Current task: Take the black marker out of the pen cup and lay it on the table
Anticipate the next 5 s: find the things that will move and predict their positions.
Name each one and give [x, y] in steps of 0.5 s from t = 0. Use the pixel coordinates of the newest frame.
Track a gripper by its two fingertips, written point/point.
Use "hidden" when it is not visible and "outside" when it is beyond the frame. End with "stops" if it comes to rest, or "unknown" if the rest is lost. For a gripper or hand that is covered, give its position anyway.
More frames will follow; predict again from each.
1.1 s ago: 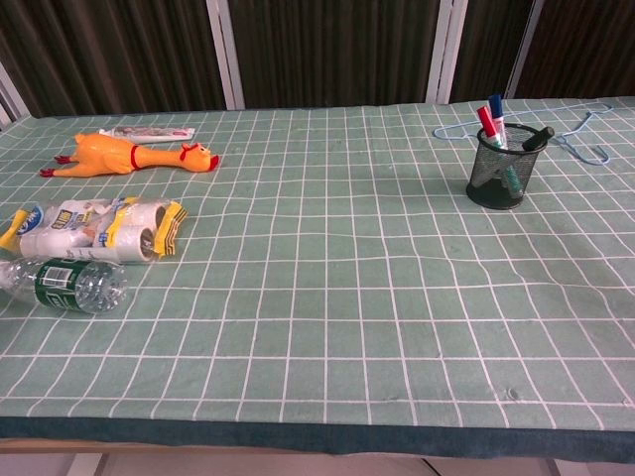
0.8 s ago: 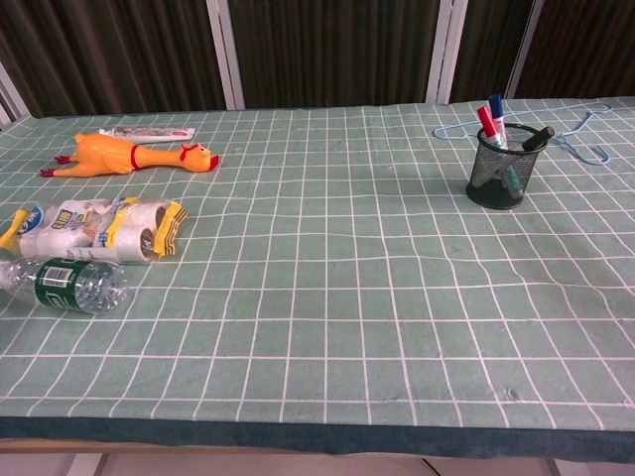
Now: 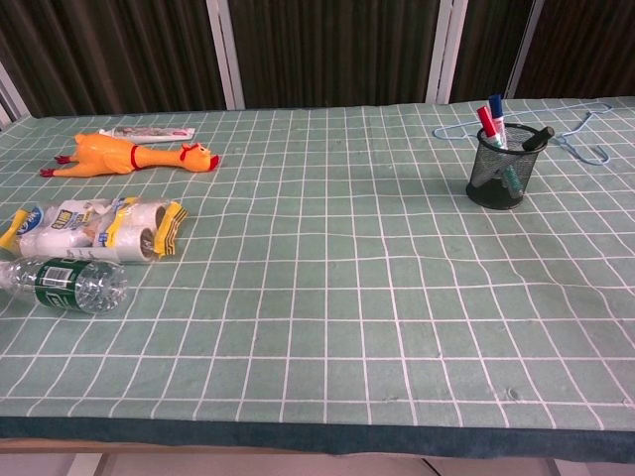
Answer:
black-capped marker: [512, 158] [512, 158] [512, 158] [512, 158] [512, 158] [512, 158] [514, 157] [514, 147] [512, 131] [499, 88] [545, 159]
robot gripper: outside [598, 76]/[602, 120] [557, 95]/[562, 116] [541, 115]/[545, 135] [532, 128]/[533, 145] [530, 133]/[528, 147] [535, 132]/[532, 145] [538, 120]/[535, 132] [536, 102]/[536, 114] [526, 51]/[528, 69] [553, 128]/[557, 144]

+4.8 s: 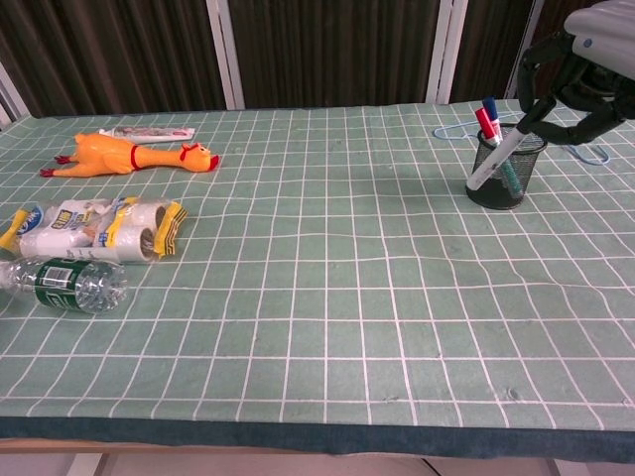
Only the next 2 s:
black-capped marker: [510, 144] [597, 182] [596, 226] [577, 237] [570, 241]
robot gripper: [526, 110]/[531, 127] [593, 155]/[596, 170] [578, 210]/[570, 218] [535, 164]/[558, 214] outside

